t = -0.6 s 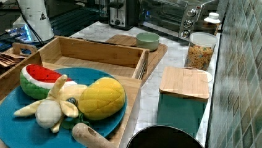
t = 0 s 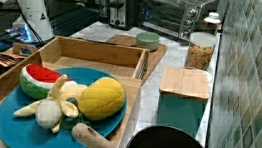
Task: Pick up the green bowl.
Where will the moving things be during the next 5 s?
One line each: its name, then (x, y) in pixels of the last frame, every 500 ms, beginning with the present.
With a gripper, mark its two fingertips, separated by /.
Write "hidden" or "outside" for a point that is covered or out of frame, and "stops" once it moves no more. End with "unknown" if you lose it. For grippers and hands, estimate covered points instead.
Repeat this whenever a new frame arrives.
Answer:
black robot gripper: outside outside outside outside outside outside (133, 22)/(154, 24) (130, 31)/(150, 33) (129, 38)/(146, 39) (132, 41)/(143, 41) (135, 44)/(140, 44)

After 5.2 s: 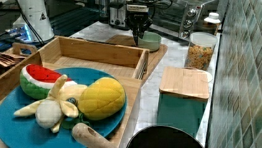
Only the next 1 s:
green bowl: (149, 42) (144, 32) (140, 22)
black robot gripper: (137, 45)/(139, 45) (131, 34)/(134, 34) (125, 24)/(128, 23)

